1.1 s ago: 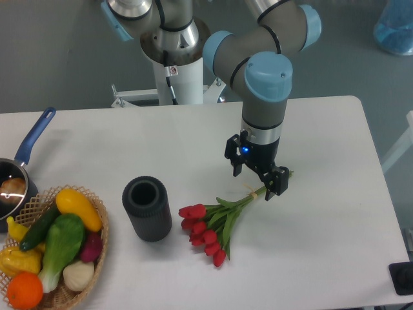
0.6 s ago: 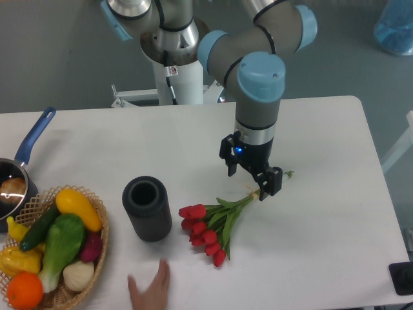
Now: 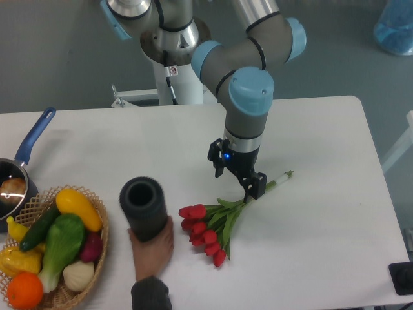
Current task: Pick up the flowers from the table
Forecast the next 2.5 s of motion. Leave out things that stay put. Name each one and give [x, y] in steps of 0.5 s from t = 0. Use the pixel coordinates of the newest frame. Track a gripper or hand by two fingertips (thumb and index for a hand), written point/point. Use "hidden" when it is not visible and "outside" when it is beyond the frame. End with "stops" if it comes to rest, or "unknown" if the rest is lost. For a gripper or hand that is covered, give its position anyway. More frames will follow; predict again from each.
bouquet of red tulips: [225, 218] [225, 218] [225, 218] [225, 218] [226, 220] [237, 216]
dark gray cylindrical vase: [144, 209] [125, 241] stops
human hand: [130, 230]/[168, 216] [112, 262]/[154, 246] outside outside outside outside
gripper: [246, 199]/[220, 176] [242, 213]/[218, 190] [245, 224]/[221, 201] [243, 222]/[222, 200] [231, 214]/[231, 214] [245, 211]/[245, 211]

